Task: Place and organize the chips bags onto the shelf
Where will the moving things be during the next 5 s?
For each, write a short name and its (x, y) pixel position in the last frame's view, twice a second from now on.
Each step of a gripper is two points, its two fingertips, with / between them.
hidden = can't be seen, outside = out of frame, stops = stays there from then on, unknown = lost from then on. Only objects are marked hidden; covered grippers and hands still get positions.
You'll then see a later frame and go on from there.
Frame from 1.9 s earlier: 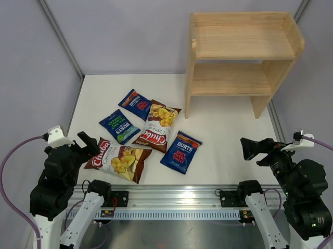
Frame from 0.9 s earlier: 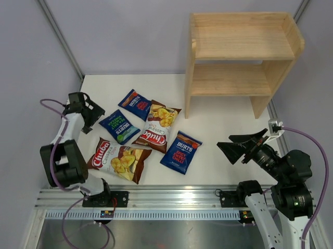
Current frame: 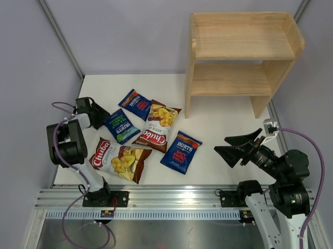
blue and green Burts sea salt and vinegar bag: (121, 126) (124, 127) (109, 112) (135, 93) (179, 93) (206, 101) (212, 108) (212, 118) (196, 127) (186, 120) (196, 115)
robot's left gripper: (103, 124)/(109, 115) (109, 121)/(109, 121) (106, 99)/(106, 99) (123, 78)/(123, 78) (166, 73)/(166, 73) (195, 83)/(195, 83) (205, 89)/(205, 89) (187, 92)/(202, 97) (193, 128)/(195, 132) (183, 125)/(183, 125) (193, 116)/(193, 116)
robot's right gripper: (216, 146)/(225, 138) (215, 146)/(225, 138) (213, 143)/(221, 136) (205, 133)/(208, 129) (196, 136)/(198, 126) (198, 131)/(204, 118) (205, 125)/(206, 123) (207, 137)/(208, 136) (201, 145)/(202, 144) (205, 151)/(207, 136) (209, 136)/(207, 123)

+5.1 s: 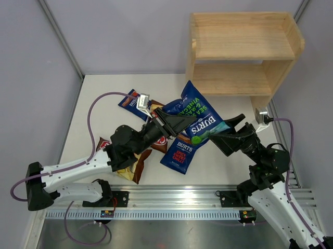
blue and green Burts sea salt and vinegar bag: (197, 114) (202, 113) (220, 73) (218, 46) (213, 37) stops
robot's left gripper: (195, 116)/(195, 116) (191, 111)/(198, 112) (131, 114)/(147, 112) (113, 134)/(132, 135) (105, 139)/(124, 141) (104, 140)/(123, 143) (104, 141)/(124, 143) (106, 140)/(126, 143) (110, 134)/(131, 134) (107, 122)/(125, 115) (111, 118)/(123, 107)
robot's right gripper: (209, 133)/(207, 122) (213, 126)/(213, 123) (225, 100)/(226, 100) (220, 47)/(223, 49) (216, 37)/(219, 40) (211, 37)/(216, 44) (212, 38)/(227, 46) (214, 42)/(227, 45) (207, 41)/(225, 44) (225, 46)/(249, 48) (206, 103)/(219, 96)

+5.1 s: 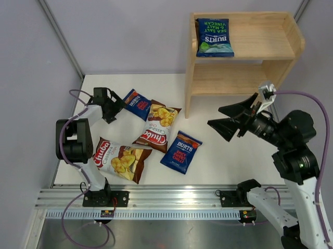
blue Burts spicy sweet chilli bag: (137, 105) (137, 105) (138, 104) (133, 101) (125, 92) (140, 87) (162, 93) (177, 101) (183, 110) (184, 118) (177, 122)
robot's left gripper: (116, 118)/(126, 106) (125, 114)/(135, 103) (126, 109)/(131, 104) (126, 105)/(126, 105) (117, 87)/(117, 87) (132, 83)/(132, 83) (154, 91)/(154, 91) (167, 103)/(167, 103) (157, 105)/(158, 104) (168, 106)/(174, 115) (168, 121)/(168, 121)
robot's right gripper: (208, 120)/(218, 108) (208, 125)/(217, 113) (208, 124)/(217, 112) (207, 127)/(216, 115) (202, 128)/(210, 120) (186, 126)/(188, 123) (171, 125)/(173, 118) (174, 121)/(174, 115) (180, 124)/(179, 120) (186, 136)/(186, 130) (183, 143)/(182, 135)

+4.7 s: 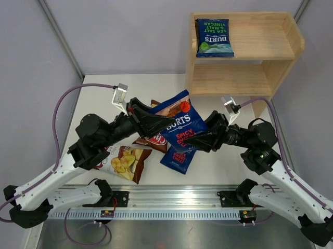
blue Burts spicy sweet chilli bag: (181, 122) (176, 122) (174, 120) (175, 115) (200, 91) (245, 30) (253, 28) (251, 34) (250, 37) (248, 36) (247, 35)
robot's left gripper: (173, 114)/(174, 118) (163, 120)/(163, 120) (159, 113)/(159, 113) (161, 112)/(161, 112) (117, 105)/(124, 101) (112, 129)/(129, 129) (109, 136)/(126, 138) (109, 138)/(126, 140) stops
robot's right gripper: (184, 140)/(183, 134) (188, 142)/(187, 131) (190, 134)/(189, 126) (186, 127)/(186, 126) (210, 106)/(211, 106) (253, 30)/(255, 32) (255, 35)/(256, 37) (253, 40)/(254, 43) (252, 43)/(252, 46) (246, 39)/(247, 46) (245, 37)/(253, 47)

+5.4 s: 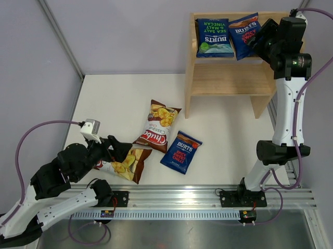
blue Burts spicy sweet chilli bag: (181, 152) (181, 152) (181, 152) (181, 152) (181, 152) (181, 152) (181, 151) (178, 153) (165, 132) (168, 111) (178, 110)
robot's left gripper: (114, 140)/(131, 144) (116, 141)/(133, 145) (117, 142)/(134, 145) (118, 142)/(136, 146) (143, 148)/(160, 153) (168, 144)/(183, 151) (171, 139)/(183, 143) (177, 144)/(177, 144) (158, 124)/(158, 124) (149, 102)/(149, 102) (166, 107)/(166, 107)
robot's right gripper: (248, 41)/(260, 50) (252, 44)/(258, 48) (246, 43)/(250, 46) (246, 40)/(259, 50) (248, 56)/(267, 66) (220, 132)/(232, 129) (221, 143)/(232, 137) (216, 144)/(226, 139) (208, 142)/(210, 141) (182, 144)/(183, 135) (178, 133)/(180, 124)

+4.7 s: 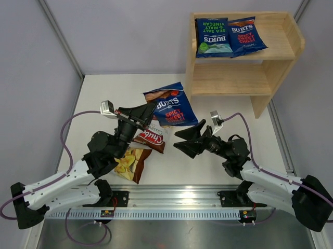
blue Burts spicy sweet chilli bag: (171, 105) (181, 113) (184, 111) (186, 112) (185, 127) (183, 138) (187, 112) (229, 48) (278, 12) (280, 29) (280, 35)
robot's left gripper: (156, 101)/(156, 101) (167, 108)/(167, 108) (166, 108)/(166, 108) (160, 109)/(161, 104) (162, 111)/(167, 121) (159, 123)/(159, 123) (132, 109)/(140, 111) (121, 122)/(134, 122) (130, 137)/(145, 140) (134, 142)/(147, 146) (133, 143)/(147, 146)
robot's right gripper: (175, 143)/(176, 133) (183, 133)/(185, 124) (194, 130)/(194, 126) (199, 124)/(200, 121) (196, 142)/(197, 139) (201, 147)/(202, 145) (204, 129)/(205, 127) (226, 41)/(228, 42) (291, 20)/(290, 23) (287, 36)/(286, 39) (285, 45)/(284, 47)

